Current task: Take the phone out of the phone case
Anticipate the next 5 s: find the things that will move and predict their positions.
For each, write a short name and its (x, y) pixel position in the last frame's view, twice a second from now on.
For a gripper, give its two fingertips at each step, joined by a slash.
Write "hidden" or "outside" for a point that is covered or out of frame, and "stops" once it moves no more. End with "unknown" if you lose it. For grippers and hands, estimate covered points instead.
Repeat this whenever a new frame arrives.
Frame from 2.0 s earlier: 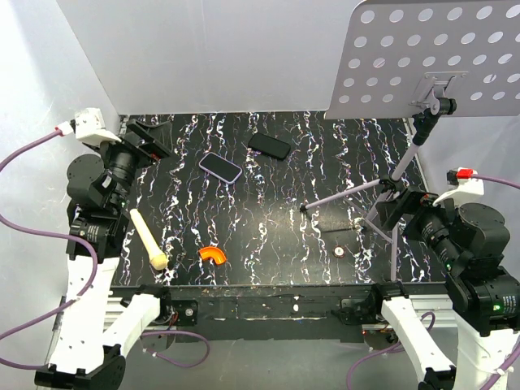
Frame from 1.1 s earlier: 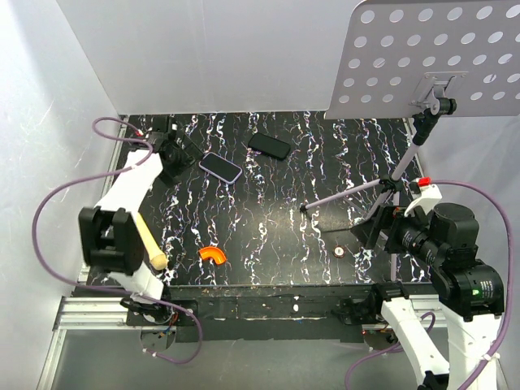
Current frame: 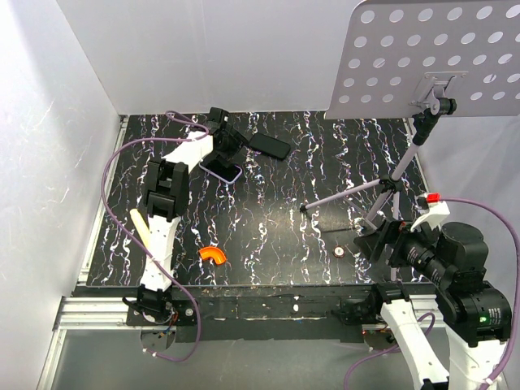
dark-screened phone with teal edge: (220, 167) (206, 169) (207, 169) (207, 168) (208, 176) (209, 183) (234, 193) (278, 220) (282, 220) (281, 230) (277, 226)
lavender phone case: (220, 167) (206, 169) (207, 169) (207, 168) (208, 176) (209, 183) (234, 193) (278, 220) (282, 220) (281, 230) (277, 226)
robot's left gripper: (237, 164)/(249, 149) (217, 178)/(236, 167) (202, 153)/(229, 156) (196, 164)/(220, 172) (196, 168)/(220, 173) (198, 175)/(217, 177) (228, 193)/(247, 194) (274, 214)/(288, 228) (277, 212)/(287, 232) (277, 223)/(283, 246) (252, 208)/(274, 230)
robot's right gripper: (356, 238)/(383, 237) (356, 238)/(383, 238) (355, 239)/(381, 240) (355, 240)/(381, 240) (355, 239)/(380, 240) (350, 241)/(375, 245) (333, 243)/(354, 251) (317, 226)/(334, 238) (302, 221)/(314, 230) (287, 223)/(292, 226) (289, 222)/(289, 223)

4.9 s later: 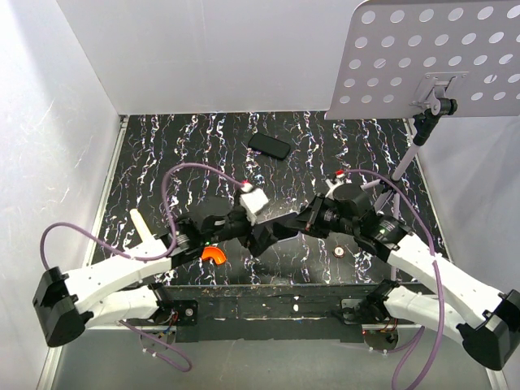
dark-screened phone with teal edge: (278, 228) (271, 209) (272, 210) (275, 214) (272, 213) (278, 226) (276, 249) (275, 253) (275, 234) (277, 221) (283, 217)
lavender phone case: (278, 228) (271, 209) (272, 210) (275, 214) (272, 213) (278, 226) (276, 249) (275, 253) (275, 234) (277, 221) (283, 217)
robot's left gripper: (260, 212)/(278, 238) (239, 232)/(254, 223) (256, 225)/(253, 212) (265, 223)/(263, 214) (260, 214)/(260, 213) (269, 220)/(269, 221) (270, 240)/(269, 241) (269, 242)/(268, 243) (264, 239)/(264, 248) (271, 238)/(271, 239) (272, 238)/(272, 239)
robot's right gripper: (288, 225)/(288, 225) (286, 207)/(287, 207) (277, 206)/(277, 206) (291, 214)/(291, 214) (287, 213)/(287, 213) (294, 244)/(309, 234) (283, 257)/(288, 247) (272, 248)/(273, 245) (276, 228)/(277, 228) (280, 214)/(281, 214) (281, 208)/(282, 208)

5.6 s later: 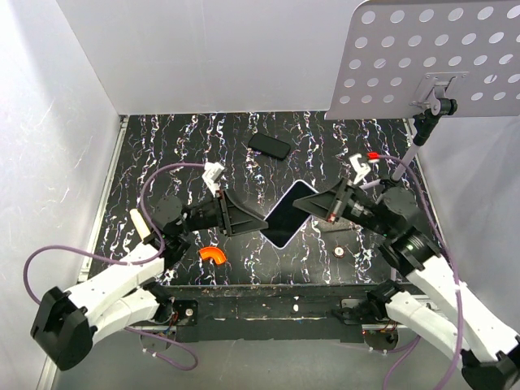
dark-screened phone with teal edge: (289, 214) (299, 211) (303, 209) (306, 207) (310, 207) (313, 207) (307, 199) (305, 197) (302, 199) (307, 204) (309, 216)
lavender phone case: (289, 214) (299, 211) (303, 209) (306, 207) (310, 207) (313, 207) (307, 199) (305, 197) (302, 199) (307, 204) (309, 216)
robot's left gripper: (269, 221)/(268, 223) (273, 219)/(272, 220) (274, 223)/(274, 223) (279, 220)/(278, 221) (286, 230)/(284, 231) (292, 230)/(290, 232) (289, 223)/(289, 224) (295, 217)/(296, 217) (287, 209)/(289, 211) (281, 218)/(291, 226) (272, 234)/(276, 246)
robot's right gripper: (295, 200)/(295, 200) (308, 200)/(308, 200) (308, 198)/(309, 199) (311, 192)/(311, 192) (313, 188)/(312, 188) (313, 180)/(311, 181) (304, 171)/(303, 171) (302, 169)/(302, 170) (299, 169)/(298, 169) (309, 183)/(309, 184) (307, 187)/(308, 188)

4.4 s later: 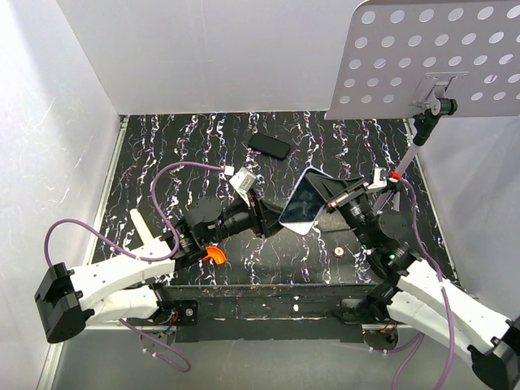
dark-screened phone with teal edge: (305, 201) (310, 216) (307, 214) (305, 211) (302, 210) (299, 211) (293, 194) (291, 189) (289, 186) (288, 191) (286, 196)
lavender phone case: (305, 201) (310, 216) (307, 214) (305, 211) (302, 210) (300, 211) (294, 195) (292, 190) (290, 186) (296, 194) (302, 202)
robot's left gripper: (288, 211)/(293, 216) (265, 235)/(270, 250) (285, 243)/(287, 243) (288, 242)/(288, 238) (295, 232)/(294, 229) (294, 233)/(294, 232) (287, 212)/(287, 210) (286, 207)/(286, 206) (286, 205)/(286, 204) (285, 204)/(284, 202) (285, 211)/(285, 210)
robot's right gripper: (307, 174)/(307, 175) (308, 188)/(308, 189) (303, 186)/(303, 187) (301, 183)/(302, 184) (296, 185)/(297, 185) (295, 194)/(297, 195) (297, 227)/(300, 224) (294, 224)/(296, 224) (294, 216)/(295, 216) (290, 208)/(291, 208) (303, 210)/(305, 210)

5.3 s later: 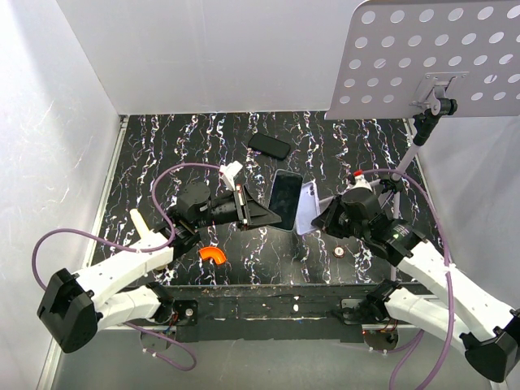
dark-screened phone with teal edge: (285, 200) (257, 179) (219, 154) (217, 165) (211, 161) (208, 162) (206, 163) hidden hidden hidden hidden
lavender phone case: (306, 207) (301, 223) (308, 238) (307, 246) (294, 249) (298, 251) (299, 254) (291, 261) (258, 257) (244, 261) (249, 263)
robot's left gripper: (280, 219)/(281, 218) (245, 189)/(247, 188) (210, 164)/(212, 164) (209, 176)/(211, 176) (200, 173)/(205, 173) (175, 166)/(195, 170) (219, 176)/(234, 166) (246, 187)/(256, 175) (227, 179)/(244, 170) stops
robot's right gripper: (314, 222)/(316, 222) (313, 236)/(315, 236) (322, 254)/(323, 254) (321, 260)/(323, 260) (308, 259)/(309, 259) (305, 256)/(307, 257) (313, 265)/(314, 266) (306, 269)/(307, 269) (274, 259)/(275, 259) (261, 263)/(262, 262) (263, 265)/(264, 265)

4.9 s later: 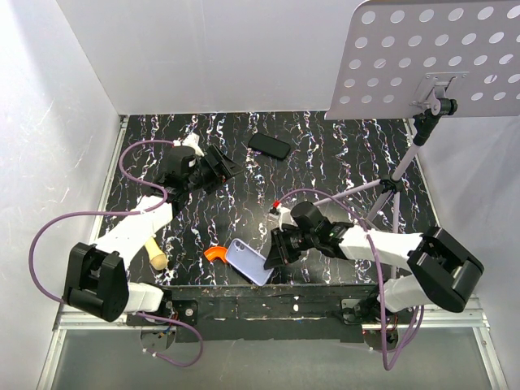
all-black phone: (269, 145) (269, 145) (269, 145) (269, 145) (269, 145) (268, 146) (265, 148) (259, 152) (259, 150) stops
robot's left gripper: (228, 180)/(243, 168) (229, 183)/(243, 170) (246, 189)/(256, 172) (270, 160)/(272, 155) (293, 133)/(293, 132) (288, 138)/(288, 137) (276, 151)/(277, 150) (256, 177)/(278, 171) (241, 156)/(265, 160) (242, 158)/(267, 160) (244, 148)/(264, 151)
robot's right gripper: (264, 265)/(266, 265) (269, 261)/(270, 260) (270, 264)/(276, 262) (293, 248)/(308, 245) (312, 251)/(325, 250) (315, 250)/(327, 250) (316, 249)/(327, 248) (309, 246)/(320, 246) (312, 246)/(322, 246) stops

